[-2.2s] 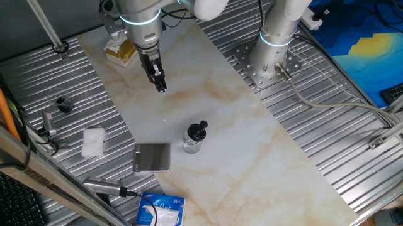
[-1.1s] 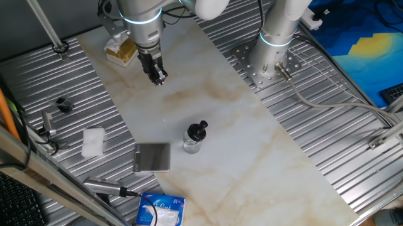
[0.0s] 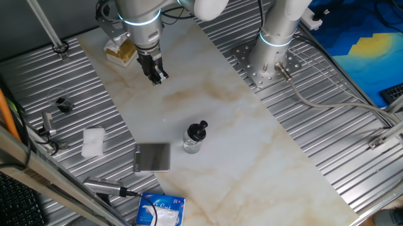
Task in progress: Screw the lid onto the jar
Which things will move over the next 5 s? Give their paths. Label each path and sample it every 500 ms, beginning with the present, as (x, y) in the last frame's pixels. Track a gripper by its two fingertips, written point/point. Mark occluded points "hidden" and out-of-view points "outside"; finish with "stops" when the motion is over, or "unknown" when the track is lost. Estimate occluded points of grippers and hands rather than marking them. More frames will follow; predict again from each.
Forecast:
gripper: (157, 85)/(157, 85) (159, 87)/(159, 87) (160, 88)/(160, 88) (163, 92)/(163, 92) (166, 95)/(166, 95) (167, 95)/(167, 95) (167, 95)/(167, 95) (167, 95)/(167, 95) (167, 95)/(167, 95) (172, 99)/(172, 99) (190, 110)/(190, 110)

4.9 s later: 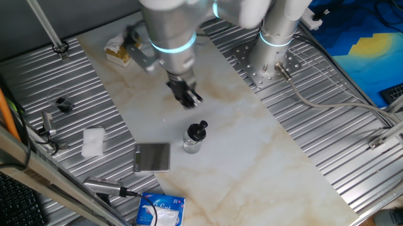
gripper: (187, 107)/(187, 107) (200, 118)/(200, 118) stops

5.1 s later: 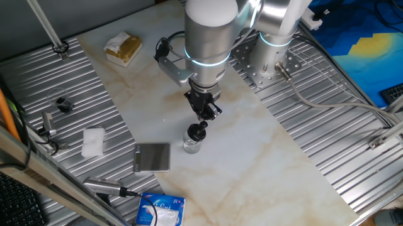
gripper: (202, 118)/(202, 118) (202, 119)/(202, 119) (204, 118)/(204, 118) (212, 116)/(212, 116) (213, 118)/(212, 118) (215, 123)/(208, 117) (214, 124)/(205, 117) (211, 126)/(203, 119) (210, 127)/(202, 120) stops

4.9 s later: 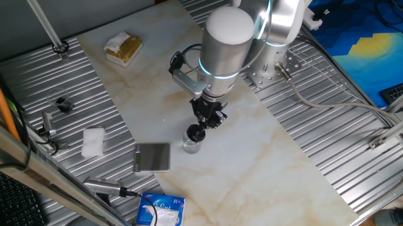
gripper: (208, 126)/(202, 122) (206, 127)/(201, 122) (205, 127)/(200, 123) (204, 126)/(199, 122) (202, 126)/(197, 122) (201, 127)/(195, 123) (200, 126)/(195, 122) (199, 126)/(194, 122) (198, 127)/(193, 123) stops

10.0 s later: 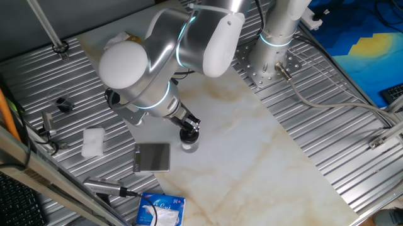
gripper: (194, 128)/(189, 124) (194, 128)/(189, 124) (195, 127)/(187, 122) (197, 129)/(184, 120) (197, 129)/(184, 120) (194, 127)/(187, 123) (194, 127)/(187, 123) (199, 131)/(182, 120) (202, 130)/(183, 118) (202, 133)/(184, 122) (202, 134)/(183, 123)

